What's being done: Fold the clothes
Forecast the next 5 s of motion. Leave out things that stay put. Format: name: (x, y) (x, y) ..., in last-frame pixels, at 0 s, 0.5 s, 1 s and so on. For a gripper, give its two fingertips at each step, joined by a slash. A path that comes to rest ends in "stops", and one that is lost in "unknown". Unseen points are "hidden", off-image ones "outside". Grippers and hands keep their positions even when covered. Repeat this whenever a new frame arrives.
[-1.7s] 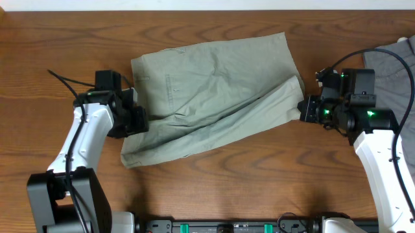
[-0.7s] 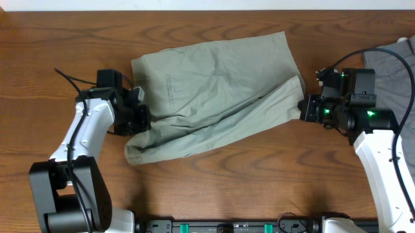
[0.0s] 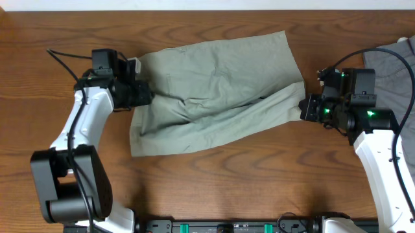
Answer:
khaki green shorts: (214, 96) (213, 96) (213, 96) (212, 96) (212, 96) (215, 95) (217, 91) stops
robot's left gripper: (141, 97)/(154, 94) (115, 133)/(139, 120) (133, 157)/(145, 149) (131, 142)/(138, 136) (136, 123)/(144, 118) (147, 127)/(154, 123) (150, 114)/(151, 114) (147, 92)/(147, 92) (136, 97)/(161, 92) (112, 125)/(136, 111) (127, 141)/(147, 128)

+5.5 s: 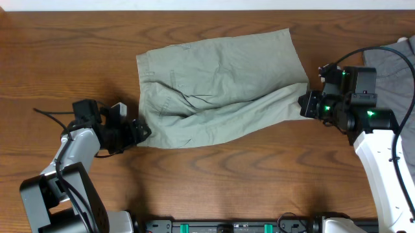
khaki green shorts: (218, 89) (219, 90) (219, 90) (218, 90) (218, 95) (217, 101) (214, 103) (208, 108) (196, 116) (193, 118) (193, 118)
robot's left gripper: (135, 139)/(150, 132) (146, 140)/(147, 140) (144, 145)/(151, 142) (146, 150)/(147, 150) (135, 132)/(136, 131) (105, 110)/(106, 109) (91, 97)/(92, 97) (87, 99)/(88, 98) stops
robot's right gripper: (300, 99)/(300, 99) (300, 99)/(300, 99) (300, 99)/(300, 99) (300, 98)/(300, 98) (301, 98)/(301, 98) (286, 94)/(286, 94) (301, 99)/(301, 99) (294, 109)/(296, 109) (288, 112)/(294, 112) (259, 128)/(267, 128) (251, 133)/(257, 133)

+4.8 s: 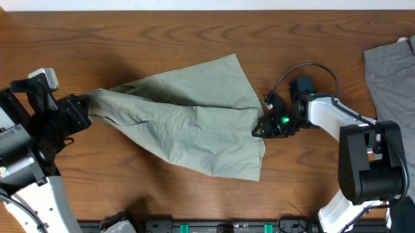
khaki green shorts: (193, 118) (193, 118) (193, 118) (193, 118) (193, 118) (193, 118) (193, 118) (194, 110) (195, 91) (204, 94) (207, 113)
robot's left gripper: (87, 98)/(87, 98) (86, 98)/(87, 98) (86, 98)/(87, 98) (86, 97)/(86, 97) (86, 96)/(87, 96) (86, 96)/(86, 96) (86, 96)/(87, 96) (86, 96)/(86, 96) (76, 88)/(77, 88) (74, 81)/(75, 81) (5, 90)/(6, 90)
robot's right gripper: (253, 134)/(260, 134) (253, 134)/(260, 134) (252, 130)/(260, 130) (253, 125)/(261, 124) (251, 130)/(259, 129) (252, 132)/(260, 131) (251, 132)/(252, 131) (264, 110)/(264, 110) (322, 73)/(322, 73) (371, 42)/(371, 42) outside

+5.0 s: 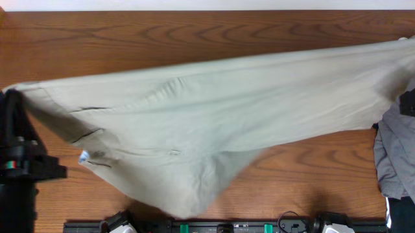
khaki green shorts: (207, 113) (326, 150) (331, 142) (324, 129) (299, 146) (296, 155) (296, 155) (296, 155) (292, 149) (276, 114) (254, 91)
robot's left gripper: (5, 90)/(6, 90) outside (106, 66)/(112, 66) (191, 73)/(198, 77) (222, 84)/(230, 89) (221, 84)/(230, 88) (210, 88)/(220, 91) (195, 80)/(206, 83) (195, 80)/(206, 83) (185, 76)/(196, 79) (166, 68)/(181, 72)
robot's right gripper: outside outside (413, 26)/(413, 26) outside outside (314, 56)/(323, 56) (253, 100)/(266, 97) (254, 128)/(267, 124) (254, 137)/(256, 136) (251, 67)/(251, 67) (261, 30)/(261, 30)

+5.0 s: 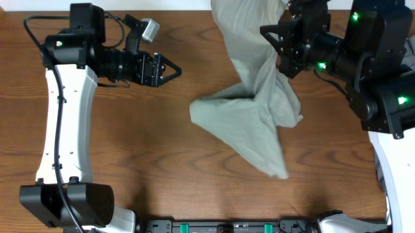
khaki green shorts: (254, 91) (244, 89) (227, 91) (180, 104) (215, 111) (216, 108) (217, 107) (217, 107) (217, 107) (217, 107) (221, 106)
robot's left gripper: (166, 68)/(181, 72) (168, 65)/(183, 71) (148, 65)/(163, 67) (112, 63)/(132, 65) (119, 63)/(139, 65) stops
robot's right gripper: (261, 30)/(261, 30) (251, 21)/(251, 21) (210, 13)/(210, 13) (210, 10)/(210, 10) (289, 47)/(312, 44) (249, 88)/(272, 80) (242, 152)/(259, 145) (243, 166)/(254, 160) (244, 159)/(254, 154) (241, 169)/(252, 162) (248, 163)/(248, 163)

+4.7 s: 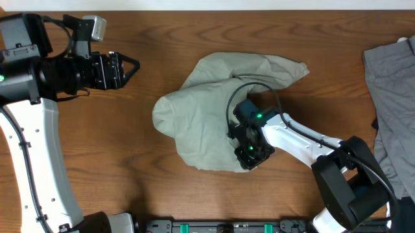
khaki green shorts: (217, 107) (224, 105) (231, 104) (261, 105) (270, 109) (268, 108) (261, 111) (257, 116) (261, 116) (261, 116) (227, 108)
robot's left gripper: (118, 63)/(139, 65) (118, 63)/(139, 65) (118, 63)/(139, 65) (122, 64)/(142, 67) (174, 85)/(190, 86) (209, 110)/(215, 110) (168, 79)/(168, 79) (142, 76)/(150, 76) (154, 122)/(169, 115) (154, 125)/(169, 117) (163, 118)/(164, 118)
robot's right gripper: (243, 167)/(248, 164) (248, 154)/(248, 154) (294, 118)/(294, 118) (372, 104)/(372, 104) (363, 105)/(363, 105) (362, 102)/(362, 102) (370, 101)/(370, 101) (356, 98)/(374, 107) (351, 98)/(371, 108) (348, 96)/(368, 106) (348, 93)/(369, 104)

